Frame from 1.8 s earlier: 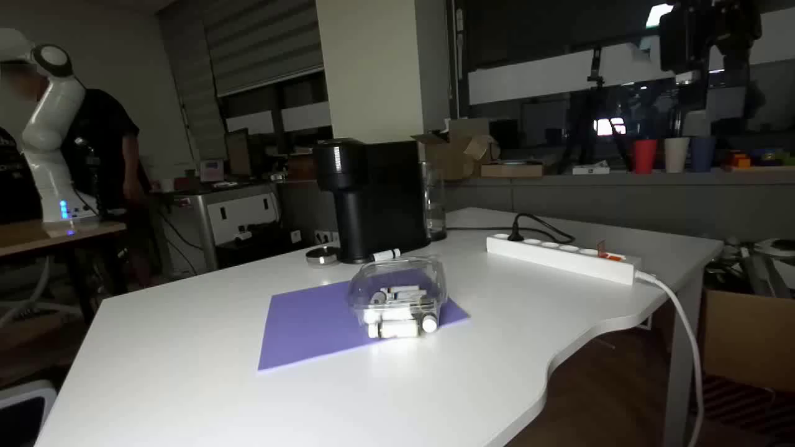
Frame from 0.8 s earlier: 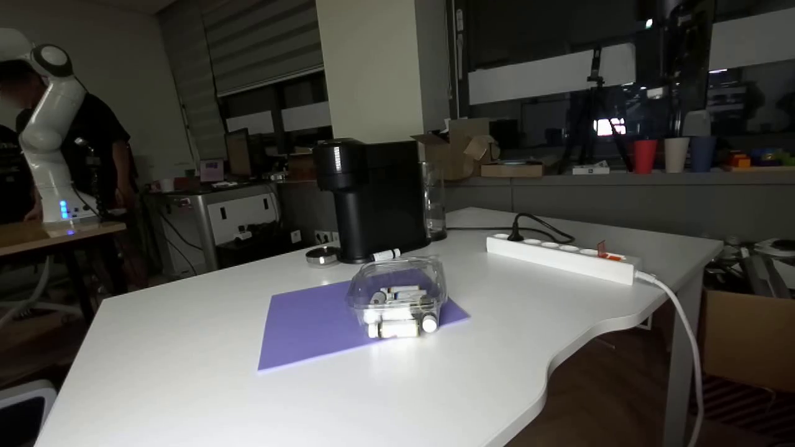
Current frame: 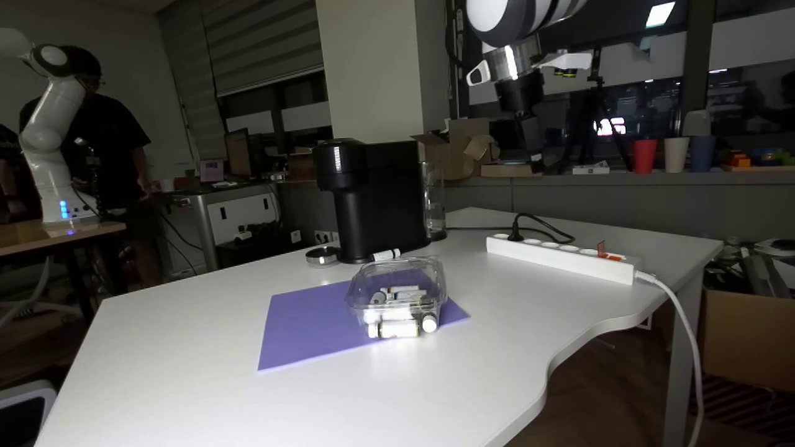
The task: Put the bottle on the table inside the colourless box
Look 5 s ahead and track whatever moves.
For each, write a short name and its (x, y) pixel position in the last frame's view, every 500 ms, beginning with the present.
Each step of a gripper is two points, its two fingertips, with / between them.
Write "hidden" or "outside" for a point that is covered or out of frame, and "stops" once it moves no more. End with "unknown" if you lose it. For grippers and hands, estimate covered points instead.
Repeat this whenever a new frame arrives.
small white bottle: (386, 256) (386, 256) (386, 256) (386, 256) (386, 256) (386, 256) (386, 256) (388, 257) (391, 261) (396, 258) (404, 222)
gripper: (530, 156)/(538, 170) (511, 156)/(523, 167) (510, 156)/(523, 167) (457, 195)/(468, 211) (399, 222)/(408, 244) (379, 233)/(388, 257) (379, 249)/(388, 273) (381, 254)/(389, 277) (396, 261)/(401, 271) (406, 258)/(408, 262) (413, 223)/(416, 224)

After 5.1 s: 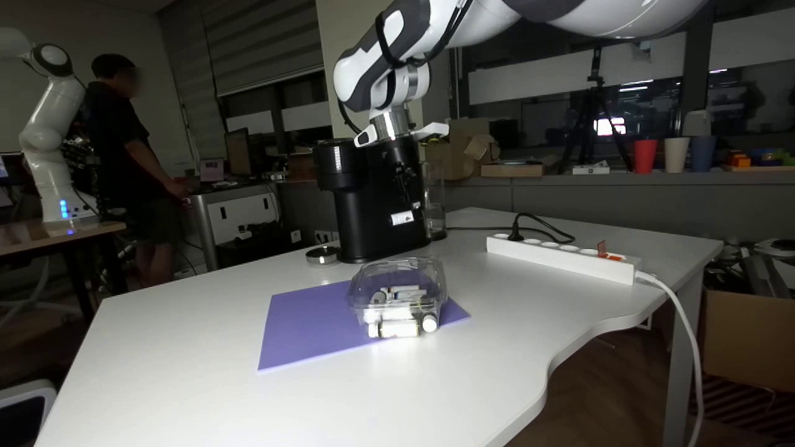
small white bottle: (405, 217) (424, 213) (443, 209) (440, 232) (440, 247) (447, 249) (456, 248) (446, 247) (437, 244) stops
gripper: (415, 217)/(418, 218) (439, 200)/(444, 198) (454, 212)/(459, 209) (448, 233)/(454, 232) (449, 247)/(455, 246) (455, 251)/(461, 248) (467, 250)/(474, 245) (455, 252)/(462, 248) (446, 246)/(453, 243) stops

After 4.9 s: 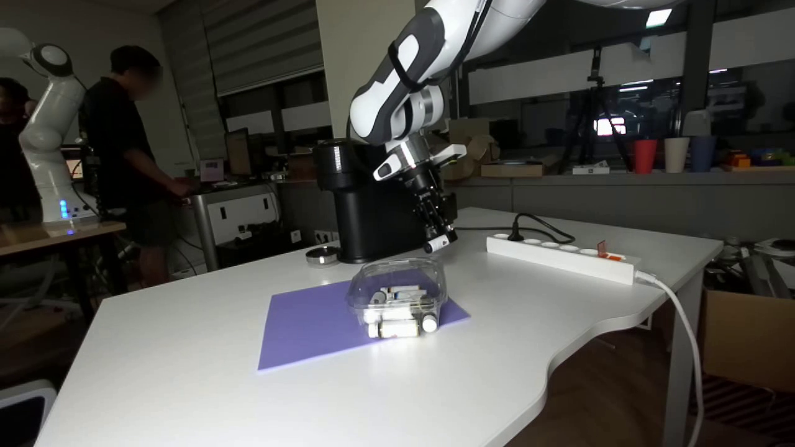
small white bottle: (439, 242) (444, 242) (448, 245) (451, 249) (455, 252) (450, 249) (445, 246) (440, 244) (434, 246) (413, 259) (404, 276)
gripper: (446, 242)/(453, 241) (451, 242)/(459, 240) (454, 246)/(462, 244) (455, 249)/(464, 248) (458, 251)/(467, 250) (456, 247)/(465, 246) (451, 244)/(460, 243) (445, 240)/(454, 240) (439, 243)/(448, 243) (418, 256)/(427, 256) (404, 256)/(426, 256)

